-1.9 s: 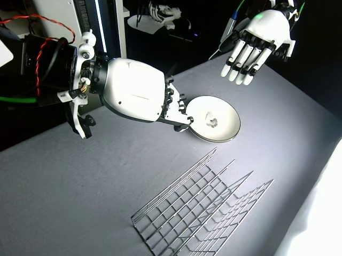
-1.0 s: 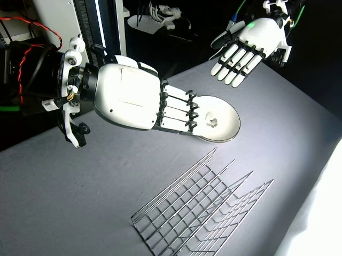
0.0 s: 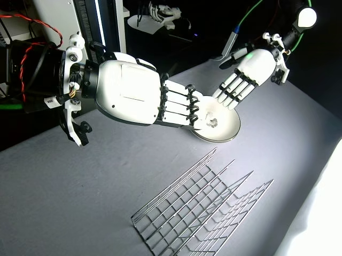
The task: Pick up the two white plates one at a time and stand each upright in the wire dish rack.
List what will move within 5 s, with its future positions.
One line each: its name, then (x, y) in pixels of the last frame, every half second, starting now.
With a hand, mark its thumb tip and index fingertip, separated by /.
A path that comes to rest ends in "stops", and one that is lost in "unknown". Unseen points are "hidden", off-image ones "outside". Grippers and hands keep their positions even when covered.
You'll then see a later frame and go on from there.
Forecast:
white plate: (213, 118) (213, 118) (213, 118) (213, 118) (210, 121) (206, 124) stops
left robot hand: (160, 78)/(204, 97) (160, 78)/(204, 97) (156, 81)/(199, 93) (153, 84)/(194, 89) (148, 97)/(193, 97) (145, 113)/(200, 107) (147, 139)/(201, 112) (154, 140)/(205, 116) (171, 145)/(212, 120) (180, 142)/(213, 122) (184, 137)/(211, 121)
right robot hand: (221, 67)/(214, 97) (219, 74)/(212, 103) (220, 77)/(213, 105) (222, 79)/(215, 107) (217, 84)/(211, 112) (211, 91)/(204, 119) (210, 92)/(203, 120) (210, 92)/(203, 120) (211, 92)/(204, 120) (212, 92)/(206, 119) (212, 92)/(207, 119)

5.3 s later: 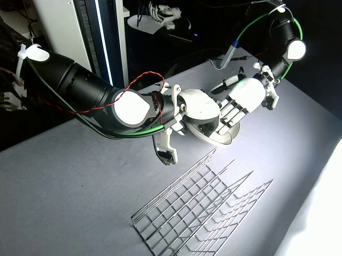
white plate: (206, 124) (207, 121) (209, 116) (214, 109) (216, 99) (221, 95) (231, 101) (239, 114) (241, 128) (227, 157) (214, 184)
left robot hand: (186, 133)/(209, 119) (191, 129)/(212, 116) (198, 120)/(218, 110) (204, 107)/(225, 101) (206, 96)/(229, 90) (210, 88)/(235, 83) (218, 89)/(245, 86) (225, 97)/(254, 98) (227, 109)/(256, 114) (214, 135)/(241, 148) (203, 156)/(227, 178)
right robot hand: (213, 92)/(208, 118) (222, 87)/(223, 115) (241, 78)/(249, 110) (252, 67)/(266, 99) (257, 63)/(274, 94) (257, 63)/(274, 94) (253, 65)/(268, 99) (243, 66)/(257, 101) (233, 68)/(242, 101) (227, 75)/(233, 106) (223, 78)/(230, 109)

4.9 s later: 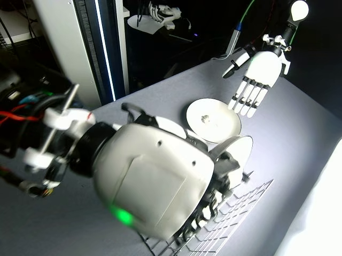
white plate: (216, 180) (207, 199) (195, 218) (187, 217) stops
white plate: (214, 121) (214, 121) (214, 121) (214, 121) (214, 121) hidden hidden (222, 117) stops
left robot hand: (206, 150)/(229, 173) (193, 178)/(217, 201) (179, 199)/(201, 226) (177, 196)/(204, 220) (203, 168)/(252, 199) (207, 120)/(263, 137) (199, 107)/(249, 103) (187, 120)/(230, 102) (186, 125)/(225, 105) (193, 126)/(228, 108) (198, 125)/(229, 108)
right robot hand: (223, 77)/(230, 108) (222, 80)/(229, 112) (218, 80)/(224, 111) (218, 80)/(223, 111) (217, 80)/(223, 111) (217, 81)/(225, 111) (215, 82)/(225, 111) (213, 83)/(224, 111) (215, 83)/(223, 113) stops

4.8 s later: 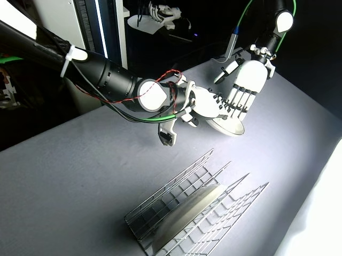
white plate: (222, 117) (222, 117) (222, 117) (222, 117) (217, 115) (213, 112) (215, 106) (226, 101) (225, 113) (224, 125) (217, 142)
left robot hand: (197, 125)/(229, 108) (200, 126)/(228, 109) (203, 126)/(227, 111) (207, 127)/(226, 112) (205, 122)/(222, 109) (202, 112)/(221, 104) (206, 100)/(226, 96) (215, 91)/(237, 89) (213, 99)/(242, 100) (211, 108)/(246, 111) (204, 125)/(232, 130)
right robot hand: (215, 83)/(224, 113) (215, 83)/(224, 113) (215, 83)/(224, 113) (215, 83)/(224, 113) (218, 81)/(229, 111) (235, 80)/(250, 112) (244, 77)/(262, 110) (247, 74)/(262, 110) (245, 75)/(261, 110) (243, 76)/(260, 110) (241, 78)/(259, 109)

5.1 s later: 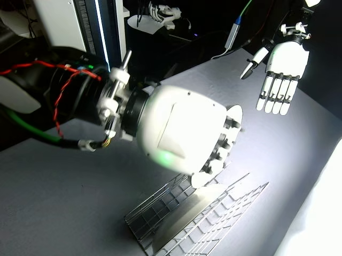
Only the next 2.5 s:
white plate: (215, 146) (205, 164) (199, 169) (196, 172) (196, 174) (195, 176)
left robot hand: (202, 129)/(228, 134) (191, 148)/(215, 160) (186, 153)/(208, 163) (186, 140)/(212, 149) (189, 117)/(223, 122) (192, 93)/(233, 95)

